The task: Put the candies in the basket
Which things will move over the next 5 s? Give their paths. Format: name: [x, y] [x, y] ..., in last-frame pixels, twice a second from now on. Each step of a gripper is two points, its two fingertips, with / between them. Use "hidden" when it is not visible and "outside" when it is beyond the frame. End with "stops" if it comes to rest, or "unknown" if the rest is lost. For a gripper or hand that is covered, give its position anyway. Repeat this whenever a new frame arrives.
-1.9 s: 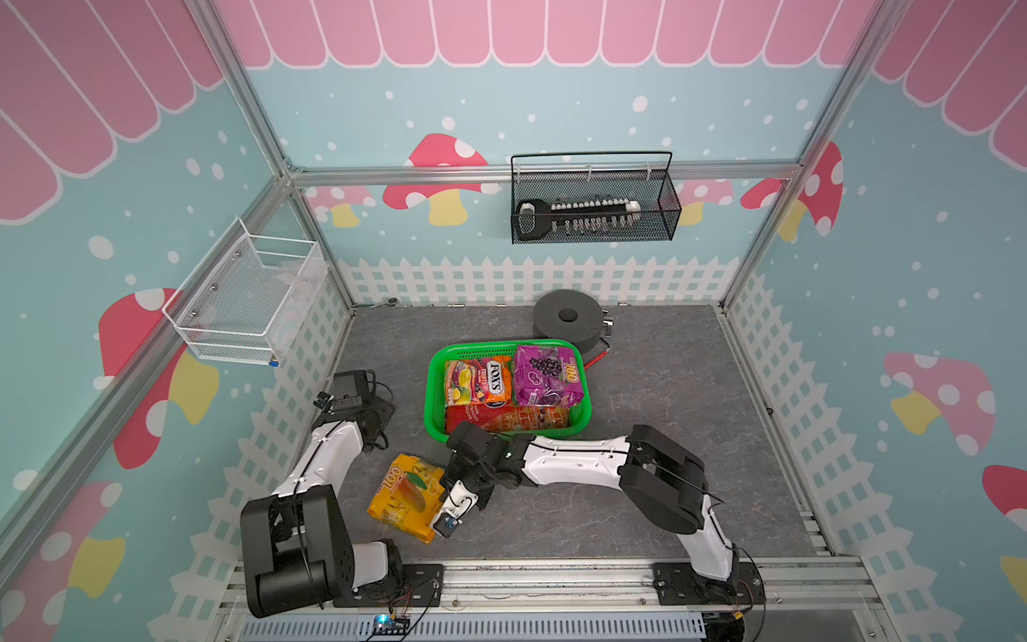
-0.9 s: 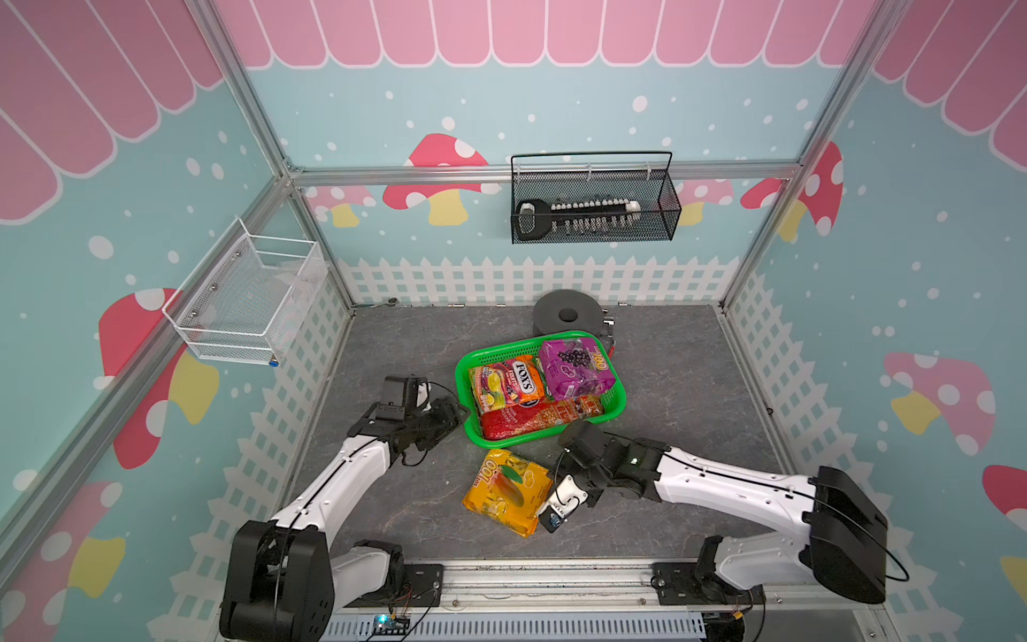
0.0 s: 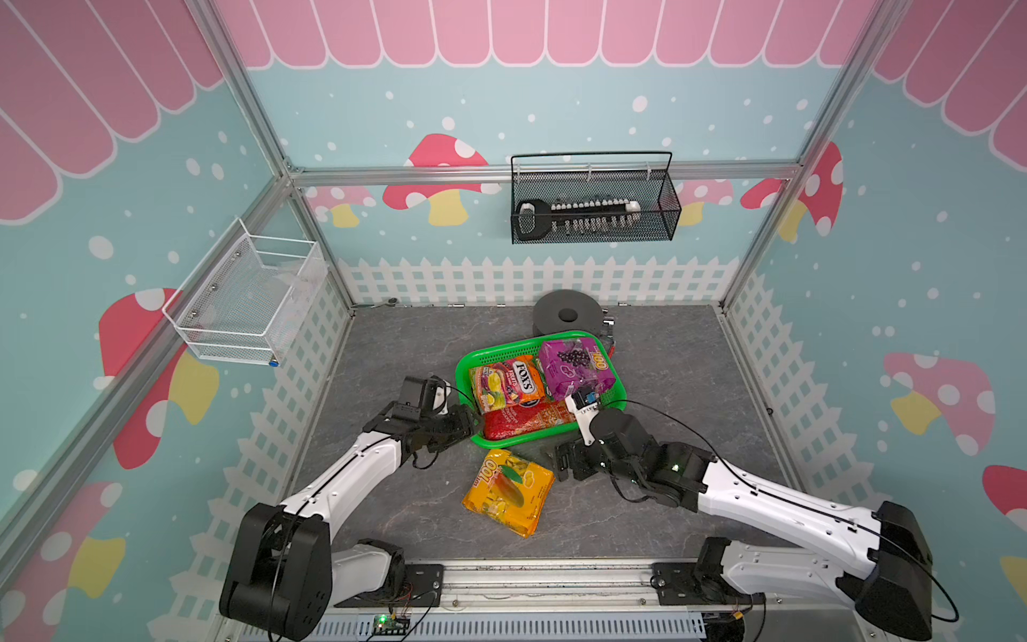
yellow candy bag: [509, 491] [509, 491] [508, 491] [507, 493] [526, 515] [530, 513] [534, 510] [549, 496] [549, 496] [550, 494] [579, 472]
robot's left gripper: [464, 433]/[483, 422] [463, 427]/[481, 418] [470, 439]/[488, 429] [481, 455]/[500, 446] [500, 475]/[519, 468] [496, 463]/[512, 457] [471, 438]/[487, 431] [461, 424]/[481, 415] [454, 413]/[476, 402] [456, 401]/[477, 391] [454, 389]/[475, 379]
robot's right gripper: [542, 450]/[578, 435] [541, 472]/[560, 463] [540, 475]/[555, 466] [544, 485]/[563, 478] [550, 490]/[571, 488] [558, 510]/[576, 511] [570, 488]/[571, 488] [575, 463]/[596, 460] [574, 493]/[592, 495] [581, 494]/[582, 494] [586, 462]/[587, 462]

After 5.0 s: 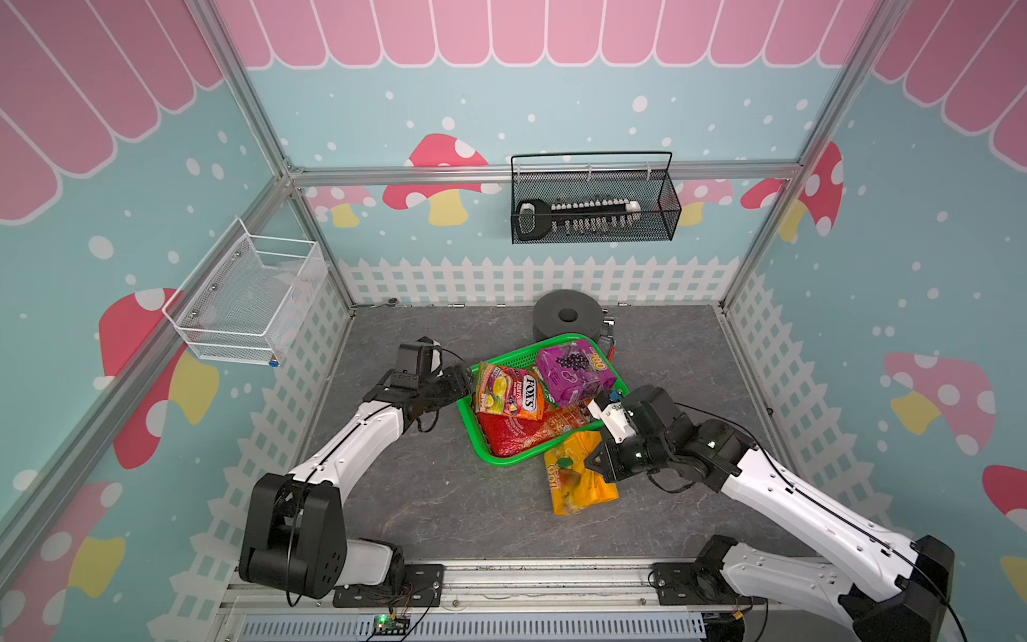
yellow candy bag: [579, 472] [557, 451] [510, 388] [495, 382] [500, 391] [506, 393] stops
robot's left gripper: [454, 389]/[475, 379] [454, 390]/[475, 380] [447, 387]/[467, 375] [442, 396]/[462, 383] [444, 395]/[464, 382] [448, 391]/[467, 379] [446, 390]/[465, 378] [444, 394]/[463, 382] [426, 374]/[458, 361] [416, 369]/[453, 365] [407, 379]/[445, 377]
robot's right gripper: [586, 462]/[587, 462] [558, 421]/[558, 421] [512, 357]/[512, 356] [490, 346]/[491, 346] [523, 374]/[524, 374] [534, 373]/[535, 372] [527, 369]/[540, 365] [563, 336]/[583, 331] [638, 354]/[683, 348] [675, 392]/[721, 394] [656, 395]/[697, 390]

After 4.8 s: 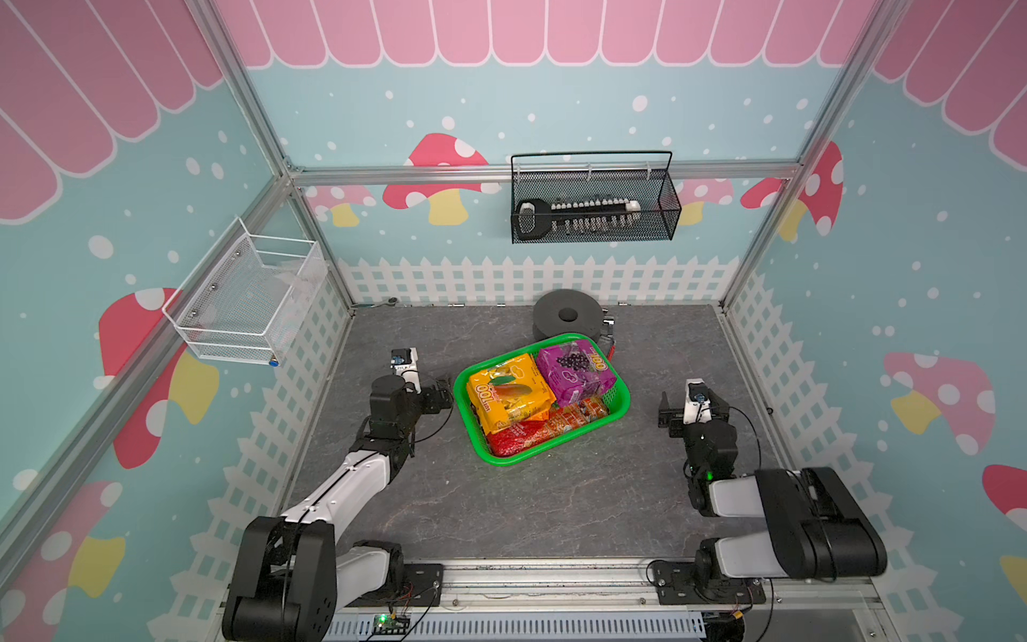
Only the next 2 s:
robot's right gripper: [664, 394]/[707, 392] [653, 391]/[693, 384] stops

